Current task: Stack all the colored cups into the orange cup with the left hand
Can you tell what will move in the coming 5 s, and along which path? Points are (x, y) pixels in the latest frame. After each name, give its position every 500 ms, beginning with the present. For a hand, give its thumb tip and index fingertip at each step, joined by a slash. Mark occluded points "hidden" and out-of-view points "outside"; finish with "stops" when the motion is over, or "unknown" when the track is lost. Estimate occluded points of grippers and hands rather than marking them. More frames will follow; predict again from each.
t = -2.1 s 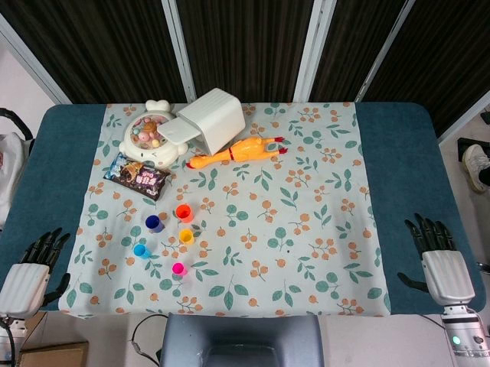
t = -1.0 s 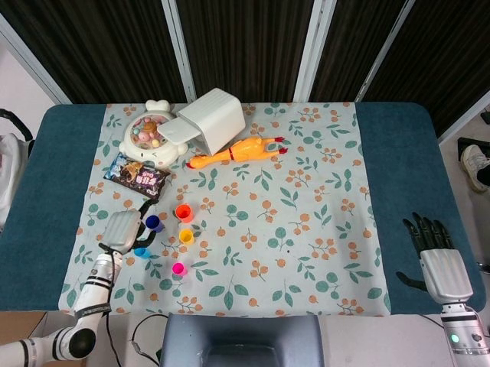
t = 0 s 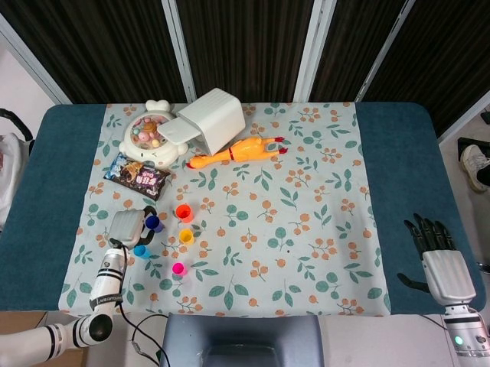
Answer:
dark blue cup: (155, 224) (158, 220) (175, 201) (178, 208) (184, 212) stops
yellow cup: (187, 237) (187, 237) (187, 237) (187, 237) (187, 237) (187, 237) (187, 237) (186, 237) (185, 225) (183, 214) (181, 209)
left robot hand: (153, 231)/(155, 214) (157, 226)/(160, 211) (174, 208)/(176, 192) (177, 216)/(180, 197) (184, 223)/(187, 185) (194, 250)/(202, 215) (190, 247)/(196, 226) (186, 244)/(191, 229) (184, 232)/(189, 218) (182, 222)/(187, 207) (181, 216)/(183, 201)

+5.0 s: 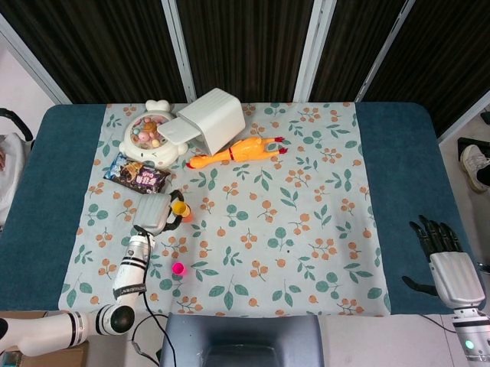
light blue cup: hidden hidden (142, 252) (141, 254) (143, 259) (143, 260) (144, 257) (150, 240) (173, 214) (189, 208) (182, 210)
left robot hand: (181, 216)/(183, 201) (179, 218)/(181, 200) (168, 232)/(172, 193) (145, 253)/(149, 224) (141, 258)/(145, 237) (140, 260)/(142, 249) (140, 259)/(141, 251) (146, 243)/(147, 234) (170, 216)/(171, 208) (186, 208)/(187, 201) (179, 211)/(180, 204)

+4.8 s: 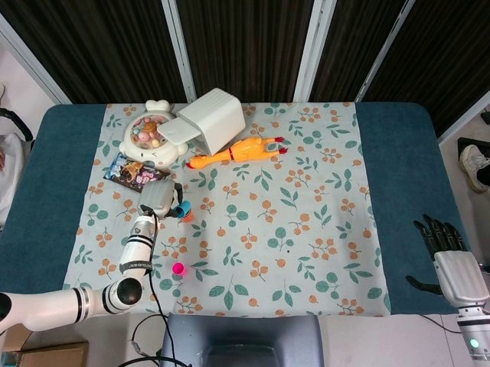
pink cup: (179, 269) (179, 269) (179, 269) (179, 269) (179, 269) (179, 269) (179, 269) (179, 269) (179, 269) (179, 269) (179, 256)
left robot hand: (180, 209)/(181, 203) (178, 213)/(178, 206) (176, 215)/(177, 208) (178, 209)/(182, 193) (178, 206)/(184, 176) (166, 248)/(174, 211) (164, 278)/(173, 245) (170, 281)/(179, 256) (175, 281)/(183, 260) (178, 276)/(183, 263) (179, 263)/(183, 250)
right robot hand: (407, 277)/(414, 222) (407, 277)/(414, 222) (407, 277)/(415, 222) (407, 277)/(416, 222) (407, 277)/(415, 222) (403, 279)/(409, 224) stops

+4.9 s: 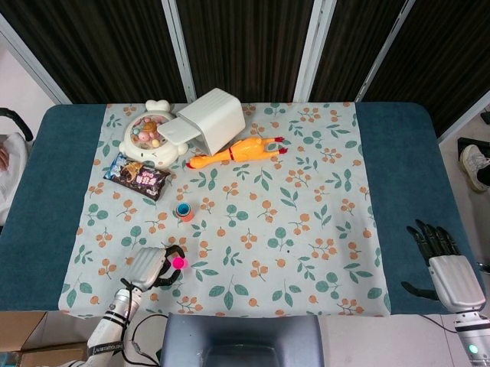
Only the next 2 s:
pink cup: (179, 263) (178, 229) (177, 203) (178, 209) (182, 210)
left robot hand: (179, 270)/(184, 257) (178, 236)/(182, 223) (178, 210)/(180, 197) (178, 216)/(180, 202) (174, 218)/(174, 186)

